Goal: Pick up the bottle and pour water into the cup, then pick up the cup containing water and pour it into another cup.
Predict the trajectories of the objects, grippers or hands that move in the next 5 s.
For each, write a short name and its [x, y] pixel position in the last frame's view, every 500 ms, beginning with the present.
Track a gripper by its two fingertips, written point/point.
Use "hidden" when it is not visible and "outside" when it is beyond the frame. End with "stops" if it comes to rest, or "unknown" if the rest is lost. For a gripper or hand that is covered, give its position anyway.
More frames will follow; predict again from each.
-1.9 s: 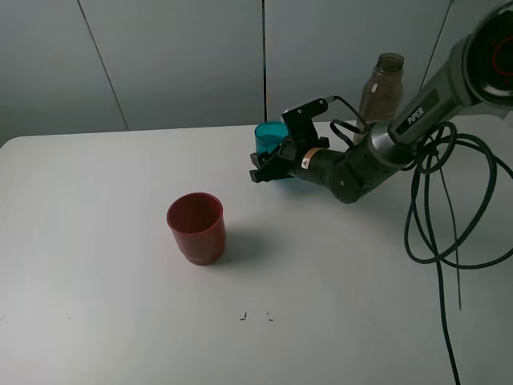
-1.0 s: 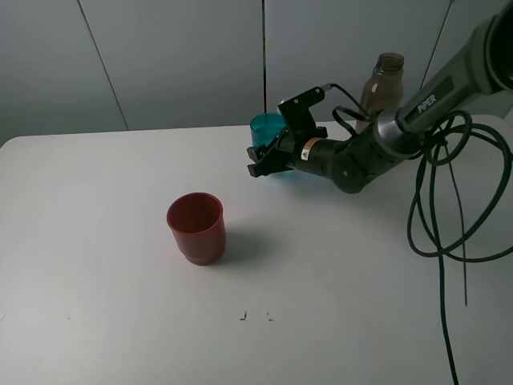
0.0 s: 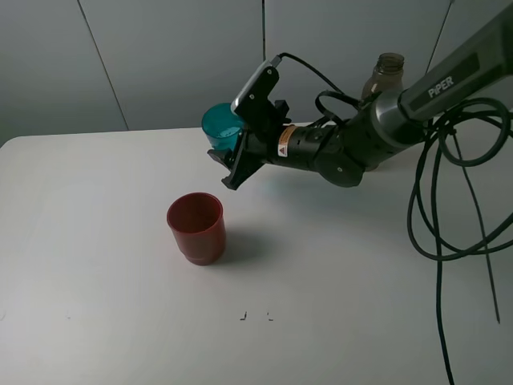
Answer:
teal translucent cup: [228, 134] [220, 140] [217, 142] [214, 141] [208, 140] [205, 143] [203, 147] [201, 149] [200, 151] [197, 152] [195, 153]
black robot gripper: [210, 152]/[236, 124] [205, 162]/[225, 126] [203, 166]/[220, 126] [202, 166]/[214, 123] [198, 165]/[208, 121] [199, 168]/[201, 121] [203, 170]/[194, 122] [206, 171]/[192, 124] [209, 169]/[187, 125] [209, 163]/[180, 127] [210, 156]/[174, 129]

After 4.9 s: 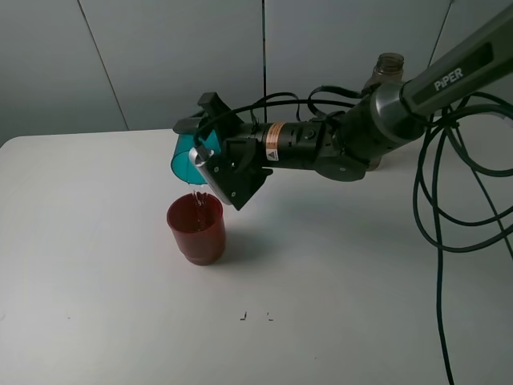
teal translucent cup: [196, 153] [193, 151] [191, 149] [195, 141] [222, 106] [255, 113] [261, 139] [266, 151] [267, 153] stops
black robot gripper: [210, 158]/[175, 128] [208, 148]/[170, 132] [206, 145]/[168, 132] [201, 156]/[183, 117] [201, 126]/[229, 96] [230, 128]/[263, 108] [239, 150]/[271, 134] [246, 159]/[278, 146] [247, 161]/[278, 148] [252, 163]/[283, 145] [262, 163]/[292, 136]

